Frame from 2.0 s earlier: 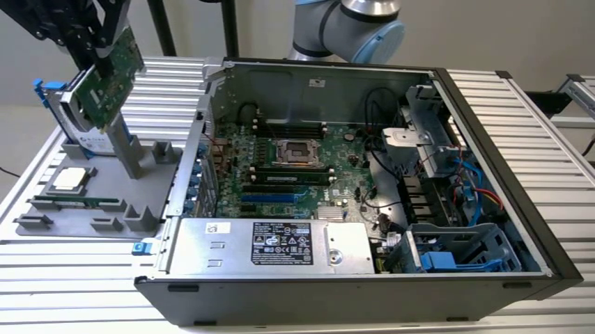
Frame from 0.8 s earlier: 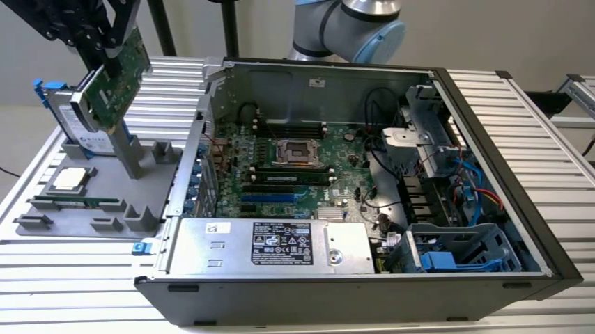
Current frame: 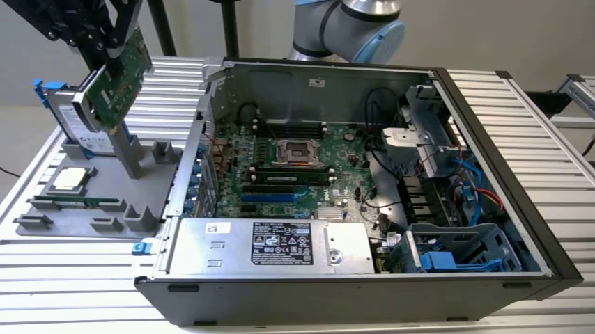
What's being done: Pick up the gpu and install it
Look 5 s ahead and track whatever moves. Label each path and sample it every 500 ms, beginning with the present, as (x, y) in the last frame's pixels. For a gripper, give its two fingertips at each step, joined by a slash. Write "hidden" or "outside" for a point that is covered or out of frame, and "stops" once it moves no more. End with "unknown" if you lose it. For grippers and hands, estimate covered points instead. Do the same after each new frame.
green graphics card: (113, 84) (117, 85) (121, 85) (124, 86) (128, 86) (132, 86) (136, 86) (139, 86) (142, 86) (145, 86) (148, 86)
gripper: (107, 74)/(107, 74) (112, 74)/(112, 74) (116, 74)/(116, 74) (120, 74)/(120, 74) (124, 74)/(124, 74) (127, 74)/(127, 74) (131, 75)/(131, 75) (135, 75)/(135, 75) (138, 75)/(138, 75) (142, 75)/(142, 75) (144, 75)/(144, 75)

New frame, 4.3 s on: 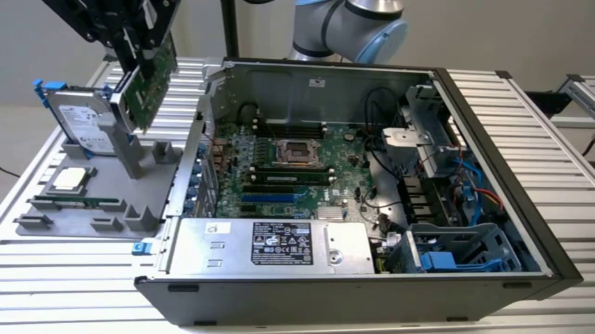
green graphics card: (144, 86) (147, 86) (150, 86) (151, 86) (153, 86) (155, 86) (157, 86) (160, 86) (162, 86) (165, 87) (170, 87)
gripper: (140, 75)/(140, 75) (143, 75)/(143, 75) (146, 75)/(146, 75) (148, 75)/(148, 75) (150, 75)/(150, 75) (152, 75)/(152, 75) (154, 75)/(154, 75) (156, 75)/(156, 75) (158, 75)/(158, 75) (162, 76)/(162, 76) (168, 76)/(168, 76)

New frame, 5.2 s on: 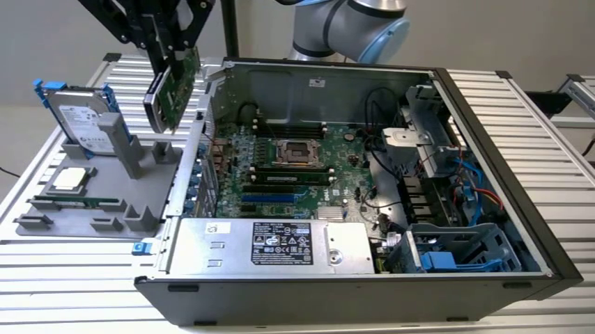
green graphics card: (172, 87) (177, 87) (182, 87) (188, 87) (192, 87) (197, 87) (202, 87) (205, 87) (209, 88) (213, 88) (217, 88)
gripper: (170, 76)/(170, 76) (175, 76)/(175, 76) (181, 76)/(181, 76) (185, 76)/(185, 76) (191, 77)/(191, 77) (195, 77)/(195, 77) (200, 77)/(200, 77) (204, 77)/(204, 77) (208, 77)/(208, 77) (212, 77)/(212, 77) (216, 77)/(216, 77)

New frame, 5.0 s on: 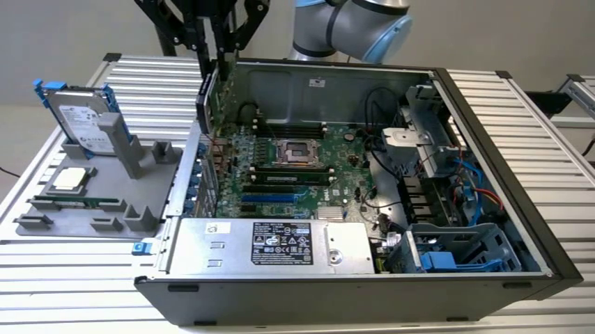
green graphics card: (217, 88) (220, 88) (224, 88) (228, 88) (231, 89) (234, 89) (237, 89) (241, 89) (243, 89) stops
gripper: (216, 77)/(216, 77) (219, 77)/(219, 77) (223, 78)/(223, 78) (227, 78)/(227, 78) (230, 78)/(230, 78) (234, 78)/(234, 78) (237, 78)/(237, 78) (240, 78)/(240, 78) (243, 78)/(243, 78) (245, 78)/(245, 78) (248, 78)/(248, 78)

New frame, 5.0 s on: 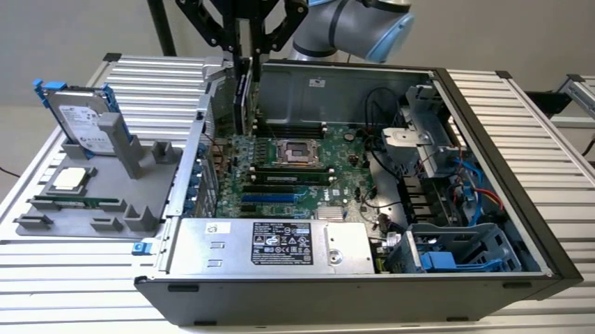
green graphics card: (247, 89) (250, 89) (253, 89) (256, 89) (260, 90) (263, 90) (267, 90) (270, 90) (274, 90) (278, 90) (282, 91)
gripper: (248, 78)/(248, 78) (250, 78)/(250, 78) (253, 79)/(253, 79) (256, 79)/(256, 79) (258, 79)/(258, 79) (261, 79)/(261, 79) (265, 79)/(265, 79) (270, 79)/(270, 79) (274, 79)/(274, 79) (278, 79)/(278, 79) (282, 79)/(282, 79)

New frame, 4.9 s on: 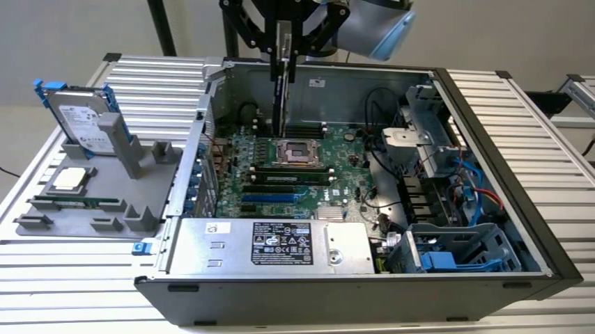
green graphics card: (282, 91) (286, 91) (290, 91) (294, 91) (298, 91) (302, 91) (305, 92) stops
gripper: (281, 79)/(281, 79) (285, 80)/(285, 80) (289, 80)/(289, 80) (292, 80)/(292, 80) (296, 80)/(296, 80) (300, 80)/(300, 80) stops

